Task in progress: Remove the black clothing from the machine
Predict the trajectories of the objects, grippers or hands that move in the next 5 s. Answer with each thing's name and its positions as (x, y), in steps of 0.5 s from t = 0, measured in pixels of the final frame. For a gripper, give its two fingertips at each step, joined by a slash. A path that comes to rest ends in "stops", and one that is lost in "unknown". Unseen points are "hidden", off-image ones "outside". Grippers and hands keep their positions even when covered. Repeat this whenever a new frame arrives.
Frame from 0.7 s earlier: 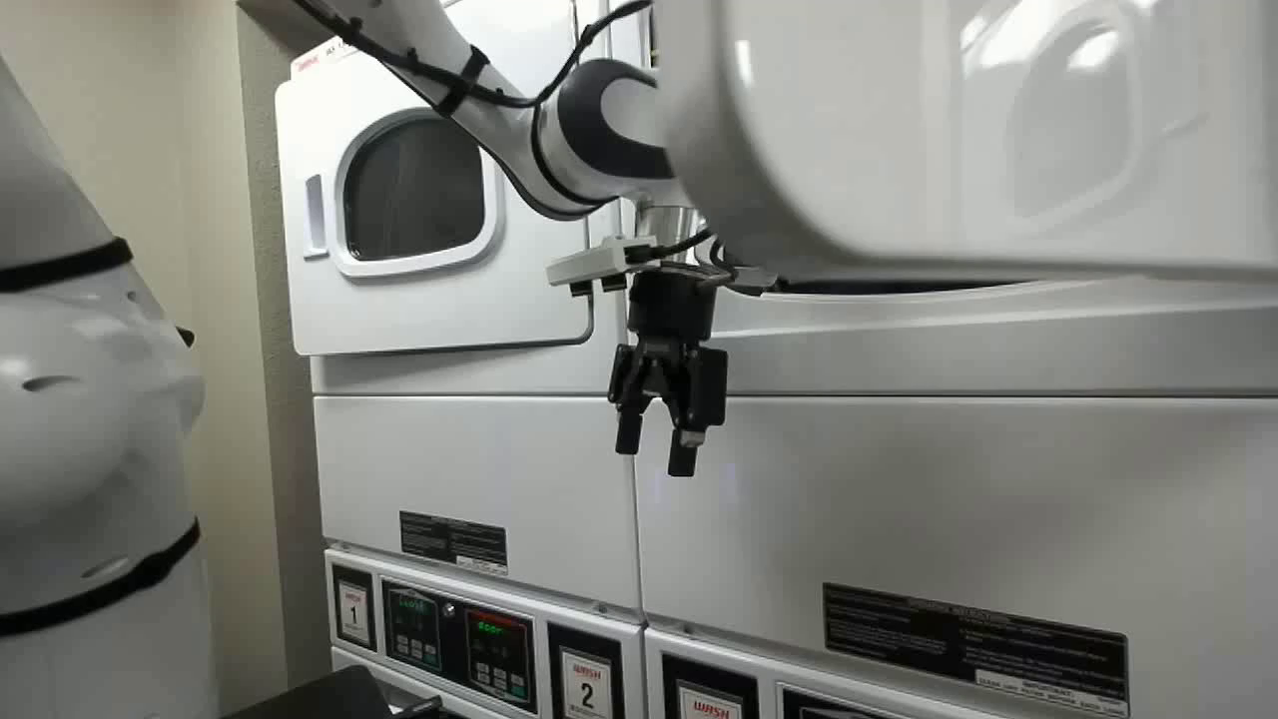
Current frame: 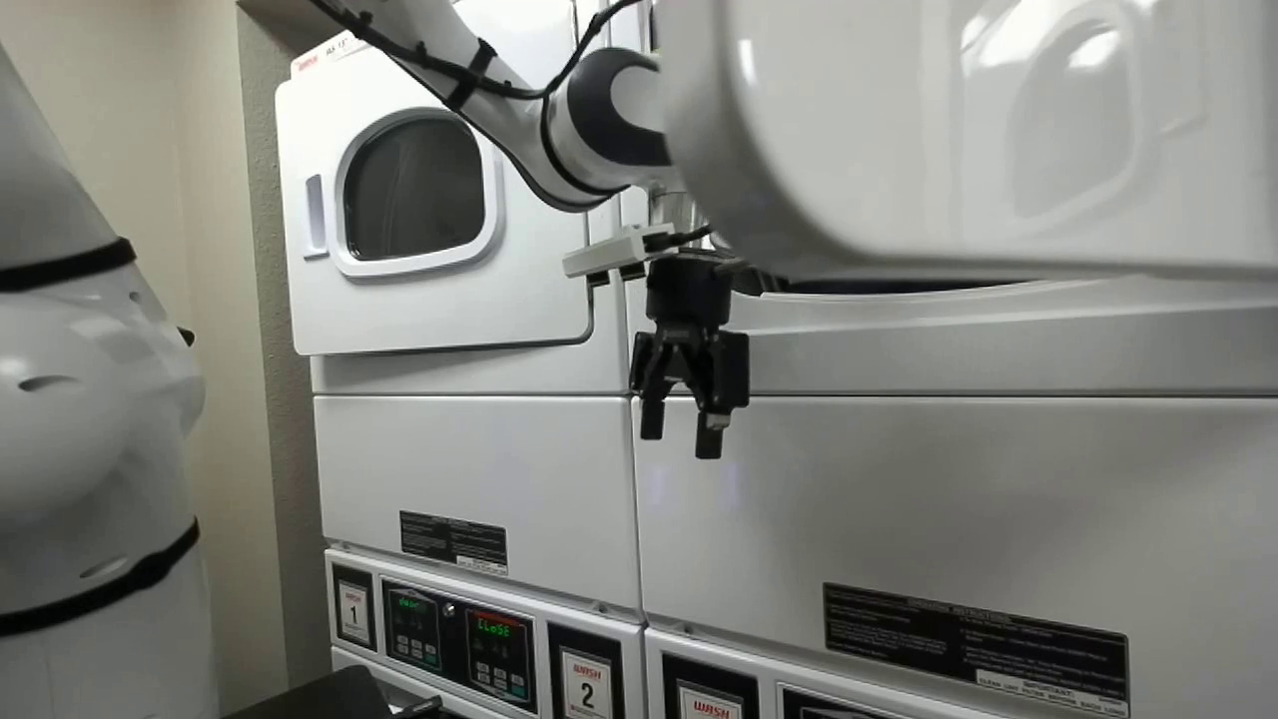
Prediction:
gripper: (707, 458)/(653, 441) (841, 316)/(771, 323) (912, 269)/(834, 275) (955, 269)/(879, 261) (946, 309)/(879, 290) (920, 336)/(882, 325) (905, 335)/(895, 332) (902, 325)/(893, 322) (872, 290)/(862, 288) (830, 261)/(820, 259) (744, 221)/(735, 218)

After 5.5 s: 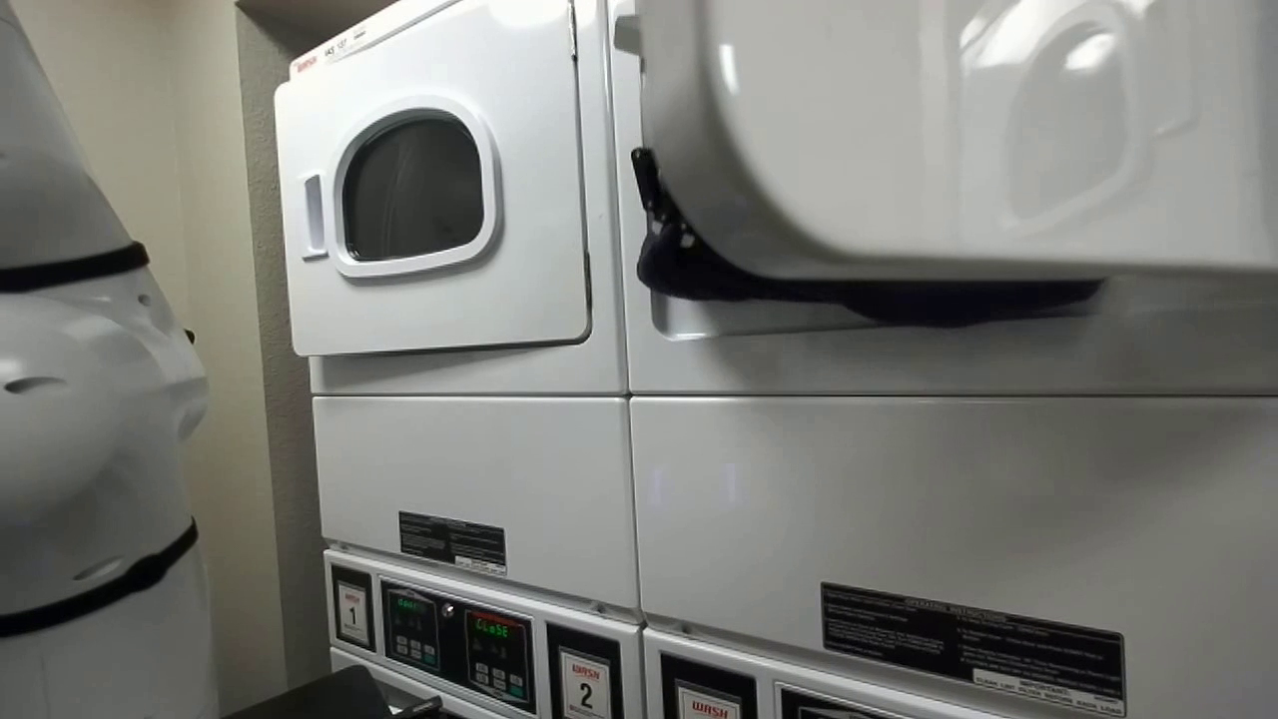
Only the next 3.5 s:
dark navy-black clothing: (859, 250) (836, 408) (649, 689) (584, 717) (635, 717) hidden hidden hidden
gripper: (671, 269)/(662, 265) (626, 450)/(616, 445) outside outside outside outside outside outside

